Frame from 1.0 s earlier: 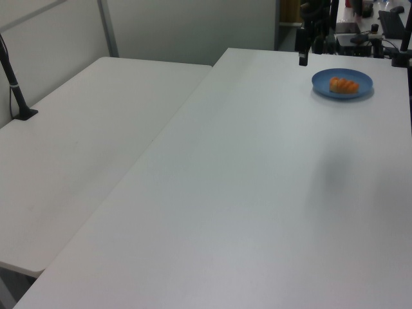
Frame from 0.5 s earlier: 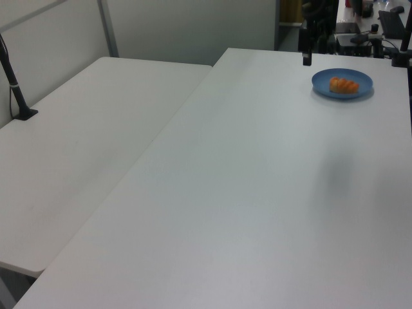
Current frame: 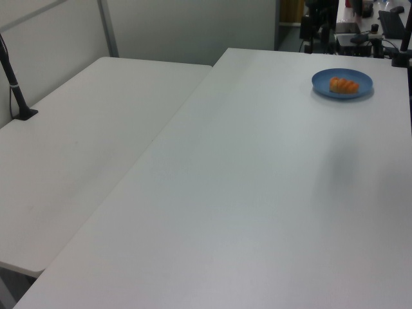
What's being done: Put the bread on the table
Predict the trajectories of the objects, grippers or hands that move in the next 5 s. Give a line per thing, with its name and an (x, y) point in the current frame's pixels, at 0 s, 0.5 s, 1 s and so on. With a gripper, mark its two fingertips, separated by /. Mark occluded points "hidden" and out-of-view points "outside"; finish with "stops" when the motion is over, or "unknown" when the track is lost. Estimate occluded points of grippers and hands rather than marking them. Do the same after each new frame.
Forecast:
orange bread loaf: (344, 86) (344, 86) (344, 86) (344, 86) (344, 86) (344, 82) (342, 69) (331, 59) (322, 68) (321, 99) (323, 130)
gripper: (323, 43)/(308, 53) (338, 28)/(325, 37) (345, 53)/(336, 64) (356, 68)/(347, 79) (350, 81)/(343, 90) (347, 86)/(346, 88) (345, 72)/(344, 73) (337, 53)/(336, 54) (323, 67)/(322, 68) (326, 99)/(325, 100) (327, 132)/(326, 134)

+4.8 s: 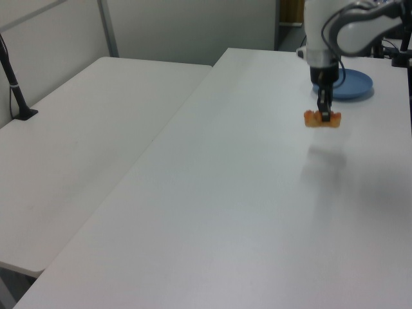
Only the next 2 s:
orange bread loaf: (323, 119) (324, 142) (325, 145) stops
gripper: (326, 119)/(325, 120) (328, 142)/(328, 144) (330, 137)/(325, 152) (327, 128)/(321, 146) (314, 77)/(303, 91)

